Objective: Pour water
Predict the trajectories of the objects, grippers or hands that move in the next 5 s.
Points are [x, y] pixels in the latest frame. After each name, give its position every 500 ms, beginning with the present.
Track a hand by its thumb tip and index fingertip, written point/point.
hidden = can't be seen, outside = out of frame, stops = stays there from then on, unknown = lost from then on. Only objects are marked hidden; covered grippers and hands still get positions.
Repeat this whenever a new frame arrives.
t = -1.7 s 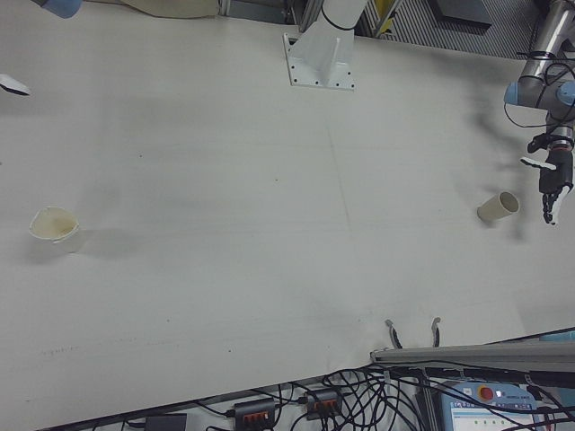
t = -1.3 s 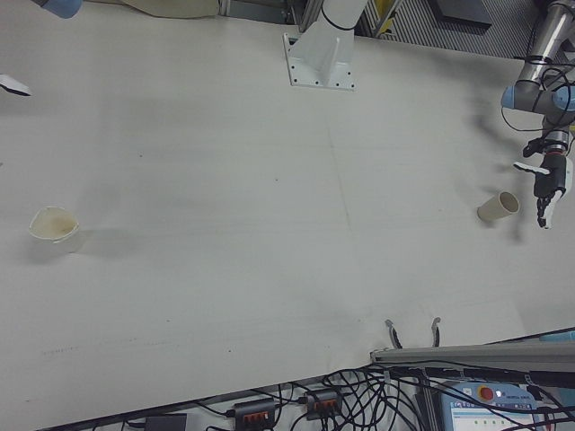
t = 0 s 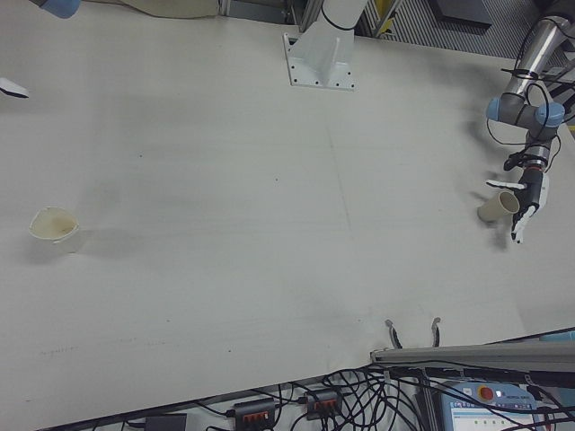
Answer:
cream paper cup with crumpled rim: [57, 229] [57, 229] [57, 229] [57, 229] [57, 229] [57, 229] [57, 229] [57, 229] [57, 229] [59, 228] [59, 217]
narrow beige cup: [498, 207] [498, 207] [498, 207] [499, 207] [500, 207] [499, 199] [496, 193] [493, 190] [491, 187] stops
left robot hand: [29, 95]/[0, 151] [26, 96]/[0, 152] [24, 96]/[0, 153] [23, 95]/[0, 153] outside outside outside outside [47, 202]/[12, 260] [69, 207]/[43, 260] [73, 203]/[62, 256]
right robot hand: [487, 182]/[515, 234] [484, 183]/[509, 230] [483, 185]/[505, 219] [484, 187]/[504, 211] [486, 189]/[507, 211] [487, 186]/[505, 205] [486, 182]/[503, 199] [483, 179]/[501, 196] [481, 176]/[500, 194] stops

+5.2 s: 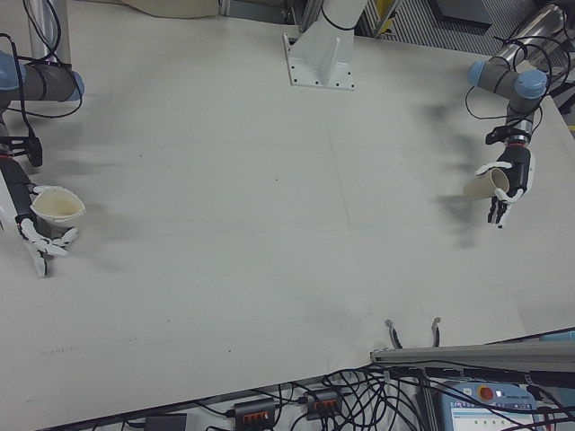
cream paper cup with crumpled rim: [59, 211] [76, 203] [92, 195] [182, 142] [286, 104] [359, 99] [351, 116] [343, 133] [241, 152] [85, 172] hidden
narrow beige cup: [486, 184] [454, 180] [421, 175] [396, 169] [371, 164] [350, 162] hidden hidden hidden [411, 183] [439, 192]
left robot hand: [70, 199]/[66, 253] [86, 195]/[91, 249] [103, 190]/[115, 245] [188, 137]/[223, 195] [285, 96]/[329, 148] [351, 85]/[391, 127] [344, 103]/[383, 145] [337, 120]/[376, 162] [249, 146]/[268, 195] [117, 178]/[103, 235] outside
right robot hand: [476, 173]/[496, 190] [443, 168]/[460, 186] [410, 162]/[424, 182] [383, 154]/[395, 173] [359, 148]/[368, 167] [340, 145]/[345, 166] [340, 145]/[344, 167] [340, 145]/[343, 168] [360, 153]/[367, 174] [392, 165]/[404, 185] [428, 178]/[442, 196]

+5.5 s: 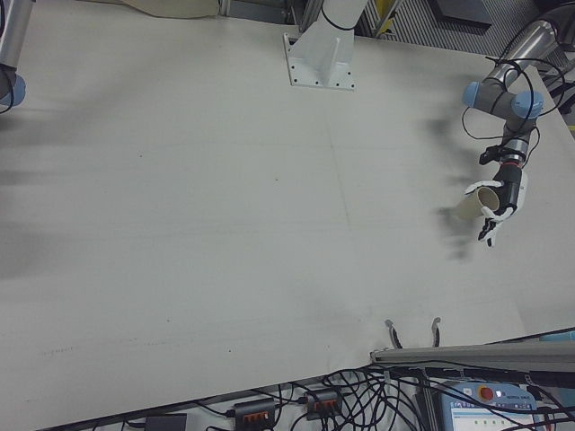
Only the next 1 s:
narrow beige cup: [477, 204] [486, 211] [493, 217]
right robot hand: [465, 192]/[482, 208] [475, 200]/[492, 216] [482, 207]/[500, 223]

